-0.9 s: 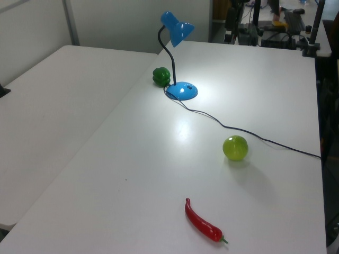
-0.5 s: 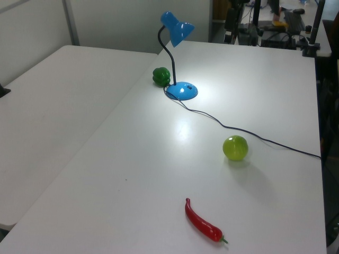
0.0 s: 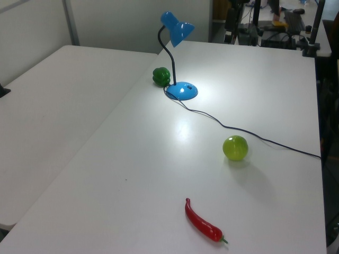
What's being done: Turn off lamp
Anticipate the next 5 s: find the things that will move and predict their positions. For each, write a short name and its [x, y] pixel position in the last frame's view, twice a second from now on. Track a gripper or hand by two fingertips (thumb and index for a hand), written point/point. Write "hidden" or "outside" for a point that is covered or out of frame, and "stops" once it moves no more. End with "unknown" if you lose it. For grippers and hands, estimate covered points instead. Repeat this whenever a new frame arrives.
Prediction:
human hand: outside outside outside outside outside outside outside [336, 37]/[338, 40] [332, 38]/[337, 42] [330, 38]/[335, 43] [328, 39]/[335, 43]
gripper: [233, 34]/[227, 42] [232, 36]/[229, 42] [230, 40]/[230, 40] [232, 45]/[232, 45] [239, 54]/[239, 54] [226, 67]/[226, 67] [215, 74]/[215, 74] [204, 78]/[204, 78] [198, 82]/[198, 83] [195, 85]/[195, 85] [192, 85]/[192, 85]

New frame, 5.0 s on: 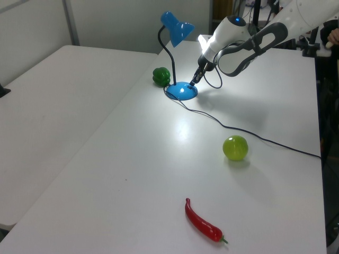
gripper: [192, 85]/[192, 85] [191, 85]/[191, 86] [189, 84]/[189, 84] [190, 85]/[190, 85] [190, 87]/[190, 87] [193, 89]/[193, 89] [210, 83]/[210, 85] [238, 58]/[234, 65] [258, 32]/[249, 37] [256, 29]/[248, 35] [237, 32]/[233, 40]

